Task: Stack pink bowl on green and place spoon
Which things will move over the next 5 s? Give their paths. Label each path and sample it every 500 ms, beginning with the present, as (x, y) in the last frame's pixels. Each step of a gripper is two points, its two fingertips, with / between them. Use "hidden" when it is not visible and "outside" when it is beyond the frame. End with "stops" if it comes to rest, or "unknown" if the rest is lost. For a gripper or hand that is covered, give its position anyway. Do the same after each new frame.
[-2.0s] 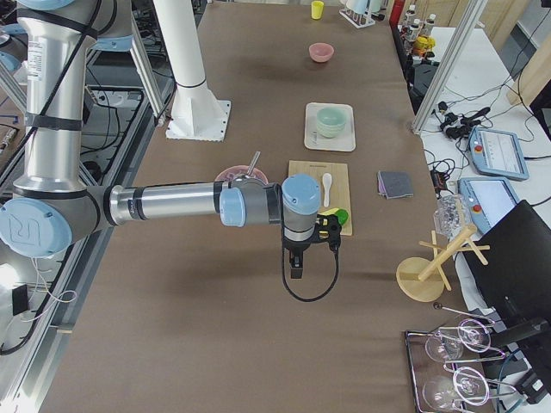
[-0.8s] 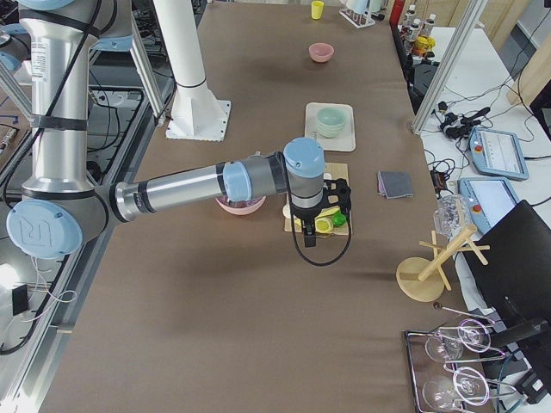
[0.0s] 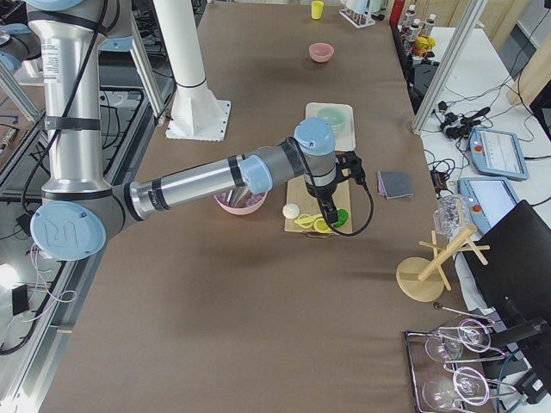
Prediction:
small pink bowl: (321, 52) (321, 52) (321, 52) (322, 53) (323, 53) (324, 55) (323, 67) (323, 78) (325, 93) (331, 110) (334, 114)
robot's left gripper: outside (326, 7)/(322, 14) (324, 32)/(320, 38) (323, 41)/(320, 46) (321, 46)/(321, 46) (323, 45)/(323, 46) (325, 51)/(325, 52) (319, 64)/(319, 64) (316, 84)/(316, 85) (323, 100)/(323, 100) (325, 104)/(325, 104)
robot's right gripper: (320, 194)/(330, 220) (315, 192)/(324, 215) (311, 191)/(319, 213) stops

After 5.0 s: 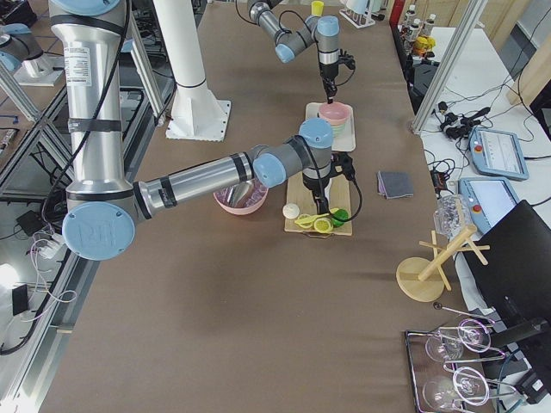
robot's left gripper: (325, 104)/(325, 104) (324, 104)/(324, 105) (323, 105)/(323, 105) (323, 105)/(323, 106) (322, 106)/(322, 107) (325, 101)/(327, 105) (327, 68)/(328, 74) (327, 25)/(324, 29) (321, 2)/(315, 6) outside outside
robot's right gripper: (312, 190)/(320, 212) (312, 190)/(321, 212) (312, 190)/(321, 212) (312, 190)/(321, 213) (312, 190)/(321, 213) (314, 189)/(322, 212) (318, 184)/(328, 206) (326, 172)/(340, 189) (334, 173)/(352, 186) (332, 185)/(352, 194) (326, 188)/(345, 195)

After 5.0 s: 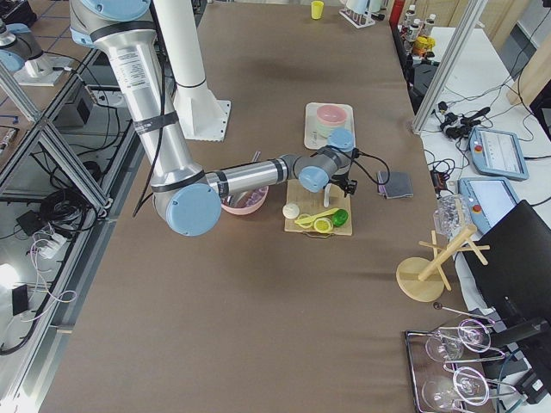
white spoon: (327, 188) (331, 188) (335, 189) (339, 190) (337, 190) (335, 189) (335, 173) (335, 153) (336, 134) (332, 127) (328, 122)
robot's right gripper: (326, 188)/(345, 195) (326, 194)/(342, 199) (323, 195)/(338, 200) (322, 195)/(337, 200) (322, 197)/(335, 201) (323, 197)/(332, 200) (327, 198)/(329, 199) (329, 182)/(331, 183) (322, 140)/(323, 142) (313, 110)/(313, 111) (311, 106)/(311, 108)

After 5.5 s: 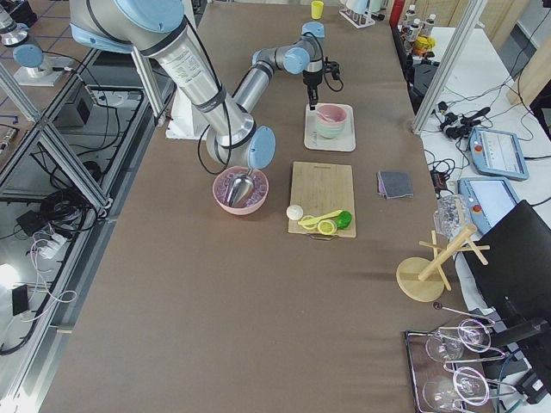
robot's right gripper: (311, 107)/(312, 111) (315, 102)/(318, 112) (336, 108)/(339, 123) (357, 133)/(362, 151) (348, 193)/(355, 217) (308, 253)/(310, 283) (285, 271)/(285, 302) stops

